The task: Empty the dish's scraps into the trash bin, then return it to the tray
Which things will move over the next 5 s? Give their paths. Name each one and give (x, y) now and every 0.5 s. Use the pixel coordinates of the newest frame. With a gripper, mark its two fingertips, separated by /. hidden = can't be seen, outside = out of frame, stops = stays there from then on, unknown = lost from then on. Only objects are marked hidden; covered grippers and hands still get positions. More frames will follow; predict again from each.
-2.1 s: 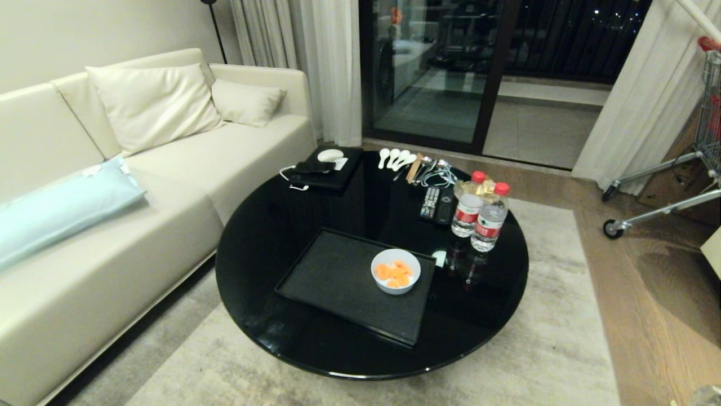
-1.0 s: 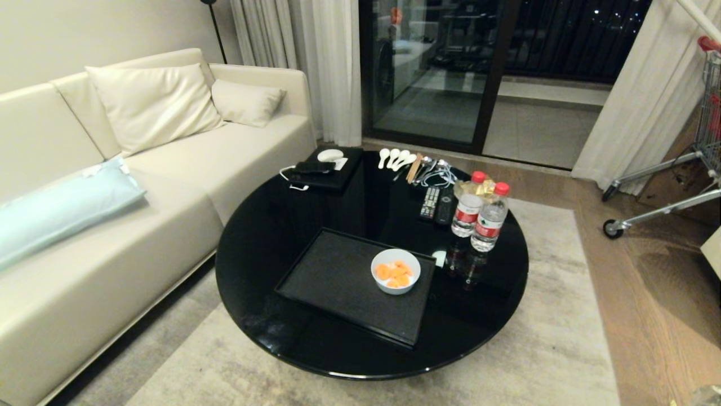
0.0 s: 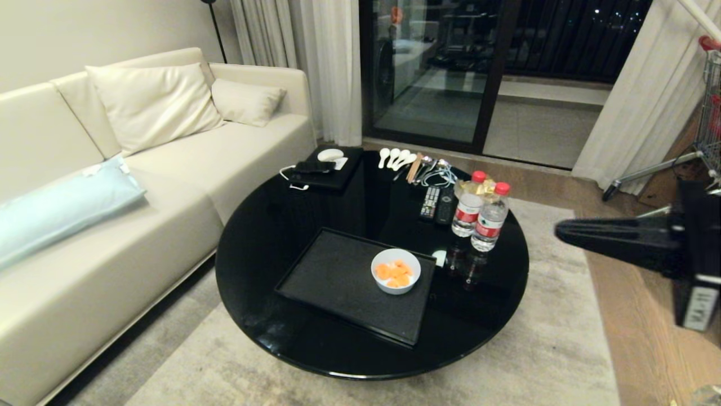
robot's right gripper: (553, 229)/(554, 227) (404, 195)/(405, 195) (399, 251)/(400, 251) (401, 261)/(425, 261) (405, 268)/(440, 268) (406, 266)/(445, 266) (408, 269)/(448, 268) (407, 272)/(447, 271) (413, 274)/(441, 273) (426, 274)/(427, 274) (426, 274)/(427, 274)

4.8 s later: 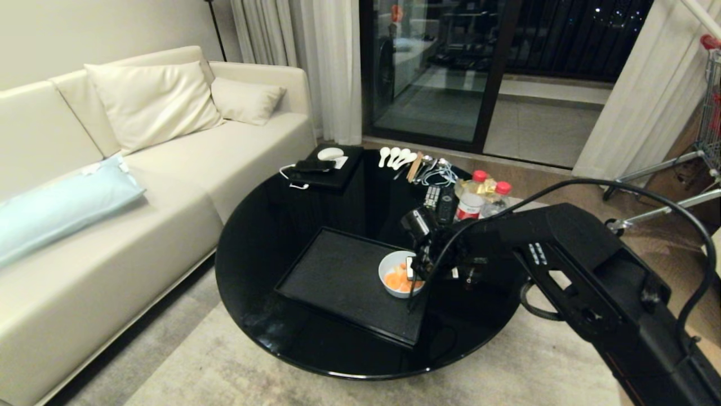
light blue bowl: (403, 274) (410, 277) (421, 275) (437, 266) (468, 260) (515, 276) (567, 316) (608, 357) (618, 384) stops
orange vegetable scraps: (402, 279) (410, 281) (421, 279) (438, 268) (469, 262) (515, 278) (567, 318) (605, 360) (614, 387) stops
robot's right gripper: (426, 274)/(427, 274) (429, 274)/(431, 274) (448, 274)/(449, 274) (460, 266)/(461, 266) (491, 263)/(492, 263) (543, 278)/(545, 279) (621, 331)/(623, 332) (649, 369)/(651, 371) (663, 401)/(665, 402) stops

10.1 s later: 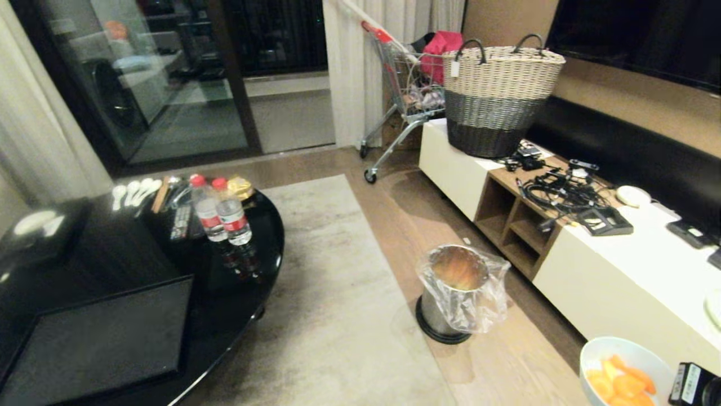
light blue bowl: (629, 378) (632, 379) (632, 378) (630, 374) (628, 371) (626, 368) (624, 370) (622, 367) stops
orange vegetable scraps: (622, 382) (625, 383) (625, 382) (623, 379) (621, 376) (619, 374) (618, 376) (616, 373) (614, 372) stops
robot's right gripper: (671, 401)/(674, 402) (675, 403)/(678, 404) (674, 400)/(677, 402) (670, 392)/(673, 393) (668, 384)/(671, 385) (668, 385)/(671, 386) (667, 387)/(670, 388) (664, 382)/(666, 383) (661, 380)/(663, 381) stops

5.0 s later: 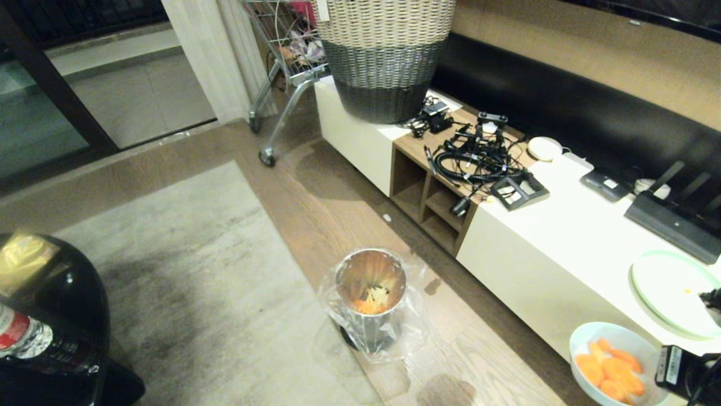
light blue bowl: (617, 364) (617, 364) (616, 363) (616, 362) (604, 332) (541, 265) (487, 250) (434, 236) (407, 220) (390, 210) (382, 213)
orange vegetable scraps: (611, 370) (611, 370) (609, 368) (609, 366) (596, 336) (533, 270) (482, 255) (430, 240) (405, 222) (390, 206) (384, 208)
robot's right gripper: (658, 379)/(660, 380) (658, 379)/(660, 380) (658, 379)/(661, 380) (659, 379)/(661, 380) (644, 343)/(647, 344) (569, 266)/(571, 266) (505, 245)/(507, 245) (465, 237)/(467, 237) (435, 218)/(436, 218) (417, 193)/(419, 193) (409, 201)/(410, 200)

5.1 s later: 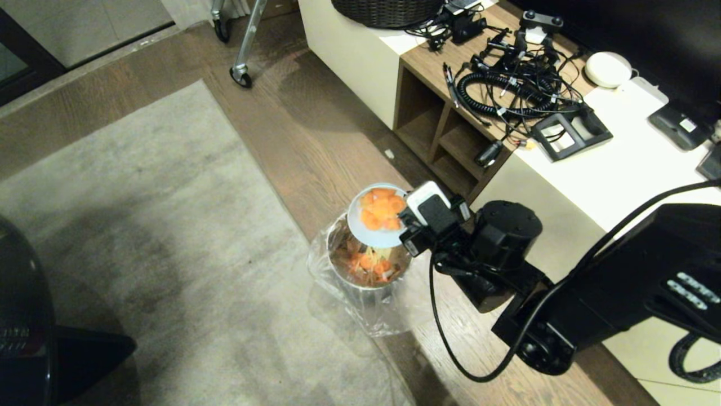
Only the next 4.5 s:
light blue bowl: (381, 215) (387, 207) (381, 182) (365, 182) (358, 180) (356, 176) (357, 163) (351, 153) (347, 150) (353, 154)
orange vegetable scraps: (383, 210) (390, 205) (383, 180) (366, 187) (359, 188) (358, 184) (360, 171) (355, 162) (350, 160) (361, 211)
robot's right gripper: (407, 196)/(409, 195) (414, 190)/(415, 189) (410, 169)/(411, 168) (386, 163)/(388, 162) (382, 162)/(383, 161) (380, 157)/(381, 156) (381, 140)/(382, 138) (383, 129)/(384, 128) (368, 124)/(369, 122) (374, 130)/(375, 129)

